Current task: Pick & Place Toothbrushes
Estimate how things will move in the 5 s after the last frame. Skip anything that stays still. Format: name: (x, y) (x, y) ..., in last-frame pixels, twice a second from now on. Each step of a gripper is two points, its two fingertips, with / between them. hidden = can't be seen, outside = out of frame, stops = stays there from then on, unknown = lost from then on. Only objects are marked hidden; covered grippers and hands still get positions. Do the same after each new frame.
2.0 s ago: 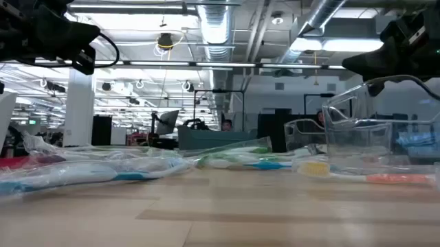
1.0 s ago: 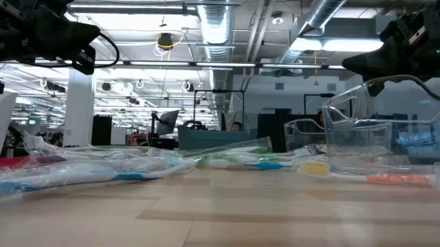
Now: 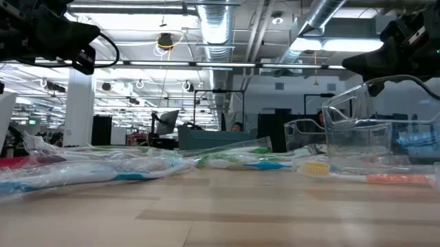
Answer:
robot's left gripper: (98, 33)/(98, 33) (98, 33)/(98, 33) (98, 33)/(98, 33) (98, 33)/(98, 33) (98, 33)/(98, 33) (98, 33)/(98, 33) (98, 33)/(98, 33) (98, 33)/(98, 33) (98, 33)/(98, 33) (98, 33)/(98, 33) outside

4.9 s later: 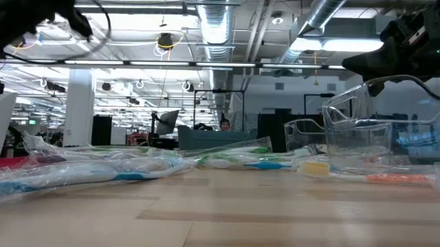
robot's left gripper: outside outside outside outside outside outside outside outside (193, 18)/(193, 18) (209, 71)/(209, 71) (216, 17)/(216, 17)
robot's right gripper: (342, 65)/(342, 65) (349, 20)/(349, 20) outside outside outside outside outside outside outside outside outside

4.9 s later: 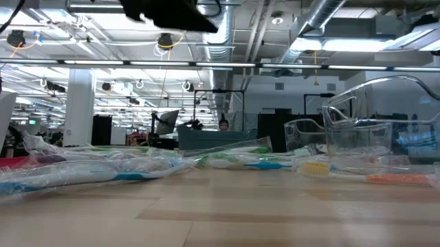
robot's left gripper: (216, 27)/(216, 27) (222, 73)/(221, 73) (223, 115)/(220, 119) (222, 119)/(220, 123) (222, 141)/(219, 146) (224, 141)/(222, 146) (218, 147)/(216, 151) (217, 151)/(214, 155) stops

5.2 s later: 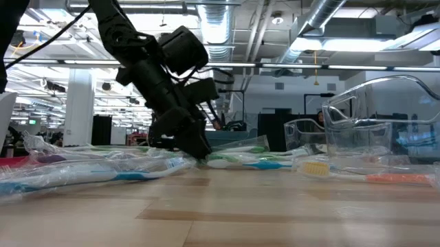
wrapped green and white toothbrush: (224, 154) (224, 153) (222, 143) (187, 62) (140, 25) (120, 1) (51, 19) (2, 62) (2, 88) hidden hidden
robot's left gripper: (215, 161)/(214, 163) (218, 155)/(217, 156) (219, 142)/(219, 142) (195, 61)/(195, 61) (157, 32)/(158, 30) outside outside outside outside outside outside

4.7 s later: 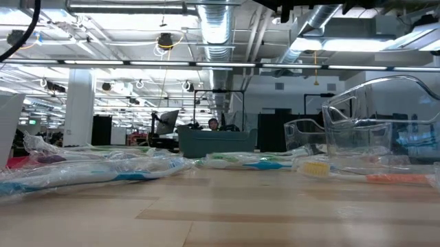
robot's left gripper: outside outside outside (40, 17)/(45, 6) (88, 39)/(93, 38) (100, 62)/(103, 65) (116, 76)/(120, 77) (142, 86)/(146, 84) (137, 122)/(140, 120) (129, 116)/(133, 109) (121, 113)/(126, 104)
robot's right gripper: outside outside outside outside outside (246, 13)/(246, 13) (246, 15)/(246, 15) (248, 21)/(248, 21) (262, 8)/(262, 8) outside outside

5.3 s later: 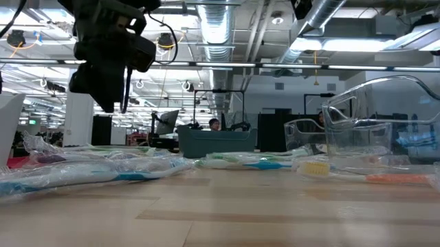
wrapped purple toothbrush: (84, 158) (84, 158) (83, 158) (79, 161) (74, 163) (71, 163) (82, 138) (142, 79) (205, 16) (209, 8) (210, 10)
robot's left gripper: (110, 113)/(116, 104) (93, 155)/(98, 149) (100, 167)/(109, 158) (100, 172)/(109, 166) (97, 173)/(100, 171) (98, 172)/(98, 172) (123, 127)/(123, 127) (173, 55)/(173, 55) outside outside outside

